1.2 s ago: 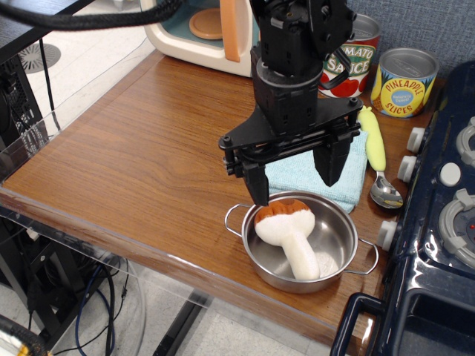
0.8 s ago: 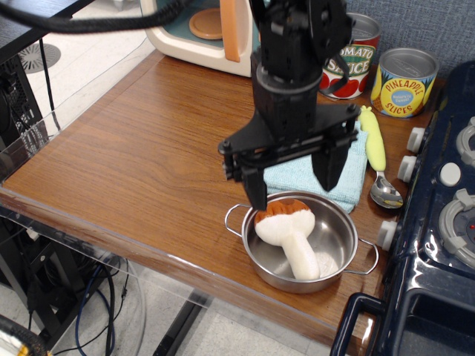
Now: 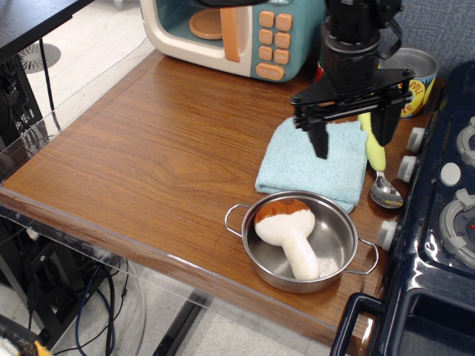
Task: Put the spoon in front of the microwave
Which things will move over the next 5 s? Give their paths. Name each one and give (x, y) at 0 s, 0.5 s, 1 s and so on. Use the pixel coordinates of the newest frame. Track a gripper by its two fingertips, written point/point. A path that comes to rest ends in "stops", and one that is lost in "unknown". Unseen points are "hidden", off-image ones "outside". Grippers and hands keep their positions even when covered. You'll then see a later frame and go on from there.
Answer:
spoon with yellow-green handle: (379, 159) (379, 159) (379, 159) (379, 157) (379, 154) (381, 152) (374, 136) (289, 110) (218, 89) (180, 80) (181, 85)
black robot gripper: (322, 157)/(384, 145) (342, 139)/(396, 126) (349, 128)/(398, 120) (356, 128)/(396, 124) (367, 132)/(395, 131) (366, 127)/(393, 125) (361, 105)/(390, 102) (271, 81)/(299, 76) (191, 66)/(215, 57) (140, 67)/(157, 53) (140, 76)/(154, 63)

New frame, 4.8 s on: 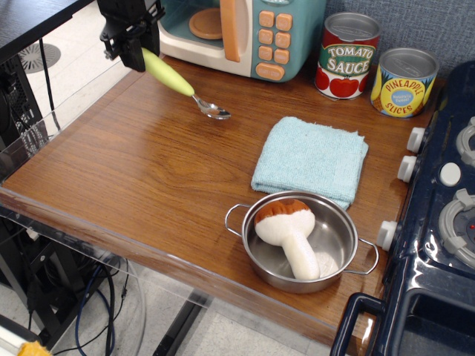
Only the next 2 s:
spoon with yellow-green handle: (180, 82) (182, 90) (181, 96) stops
black robot gripper: (139, 71)/(154, 58) (142, 84)/(155, 71) (138, 93)/(157, 73) (139, 73)/(162, 55) (139, 61)/(165, 44)

